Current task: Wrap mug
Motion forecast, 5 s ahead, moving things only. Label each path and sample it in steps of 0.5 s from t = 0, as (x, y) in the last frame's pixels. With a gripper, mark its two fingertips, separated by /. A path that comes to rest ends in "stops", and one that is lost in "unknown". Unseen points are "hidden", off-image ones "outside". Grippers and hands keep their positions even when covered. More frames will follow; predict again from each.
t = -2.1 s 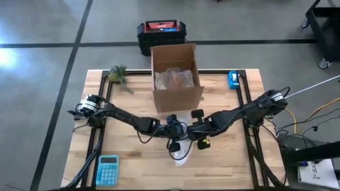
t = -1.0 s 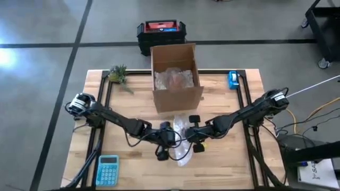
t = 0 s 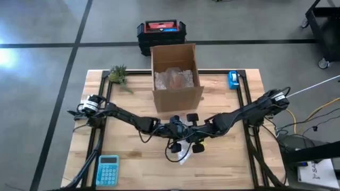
bubble wrap sheet: (184, 140) (184, 139) (186, 139) (188, 138) (188, 136) (189, 135) (189, 135) (188, 135) (187, 136) (188, 138) (188, 139)
right gripper: (181, 137)/(181, 133) (181, 137)/(180, 133) (181, 136)/(180, 134) (181, 137)/(180, 134) (183, 137)/(182, 132) (186, 136)/(185, 127) (187, 138)/(186, 128) (187, 138)/(186, 129) (188, 137)/(187, 130) stops

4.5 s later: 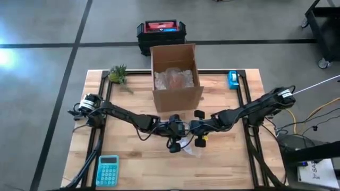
bubble wrap sheet: (188, 138) (188, 139) (188, 140) (187, 141) (186, 141) (184, 140) (185, 141) (184, 141) (182, 141) stops
left gripper: (189, 135)/(189, 133) (188, 135)/(188, 133) (188, 136)/(188, 133) (187, 136)/(187, 133) (185, 137)/(185, 131) (178, 137)/(180, 127) (183, 137)/(184, 131) (185, 136)/(185, 134) (182, 136)/(182, 134) (177, 137)/(178, 131) (169, 135)/(169, 128)
right gripper: (186, 136)/(186, 133) (188, 137)/(188, 132) (190, 138)/(189, 132) (190, 138)/(189, 132) (181, 137)/(181, 134) (180, 139)/(179, 136) (181, 138)/(180, 135) (180, 138)/(180, 135) (176, 139)/(176, 137) (177, 142)/(176, 139) (177, 143)/(176, 140)

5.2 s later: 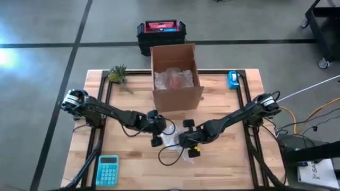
left gripper: (166, 135)/(165, 127) (174, 137)/(175, 134) (176, 138)/(176, 136) (175, 138)/(176, 136) (175, 139)/(176, 137) (176, 139)/(176, 137) (177, 140)/(177, 138) (175, 139)/(176, 137) (171, 138)/(171, 136) stops

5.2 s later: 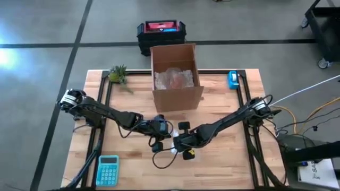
right gripper: (173, 146)/(172, 143) (172, 145)/(172, 142) (174, 145)/(173, 140) (176, 144)/(175, 138) (176, 144)/(175, 138) (176, 143)/(175, 137) (173, 143)/(172, 139) (172, 144)/(171, 140) (178, 145)/(176, 138) (188, 149)/(185, 139) (193, 153)/(189, 141)

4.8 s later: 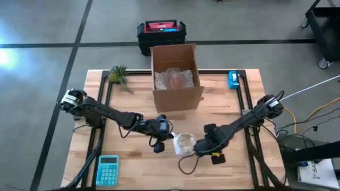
bubble wrap sheet: (185, 144) (186, 145) (186, 145) (186, 145) (186, 145) (186, 145) (186, 145) (186, 145) (186, 145) (184, 120) (180, 89)
left gripper: (174, 138)/(174, 136) (179, 141)/(179, 139) (182, 142)/(182, 141) (182, 142)/(182, 141) (182, 142)/(182, 141) (182, 142)/(182, 141) (182, 142)/(182, 141) (182, 142)/(182, 141) (182, 143)/(182, 141) (178, 141)/(178, 139) (174, 139)/(174, 137)
right gripper: (194, 152)/(191, 141) (190, 153)/(187, 141) (188, 154)/(185, 142) (185, 153)/(182, 142) (182, 151)/(179, 140) (182, 149)/(179, 140) (182, 148)/(179, 140) (181, 149)/(178, 142) (180, 150)/(178, 145) (178, 128)/(176, 122) (175, 99)/(174, 93)

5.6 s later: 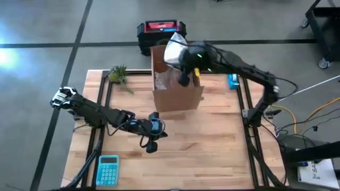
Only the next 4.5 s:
bubble wrap sheet: (176, 51) (172, 64) (169, 77) (168, 80) stops
pale yellow mug: (177, 54) (173, 65) (170, 77) (168, 80) stops
left gripper: (168, 136)/(168, 135) (168, 136)/(168, 135) (168, 136)/(168, 135) (167, 136)/(167, 134) (165, 132)/(165, 131) (149, 121)/(149, 120) (145, 116)/(145, 115) (145, 116)/(145, 115) (144, 116)/(144, 115) (139, 115)/(139, 114)
right gripper: (172, 65)/(172, 58) (170, 72)/(170, 66) (168, 80)/(168, 73) (181, 77)/(181, 68) (201, 85)/(200, 75) (201, 109)/(202, 103) (203, 115)/(203, 114) (208, 113)/(208, 112) (212, 112)/(212, 111) (214, 112)/(214, 111)

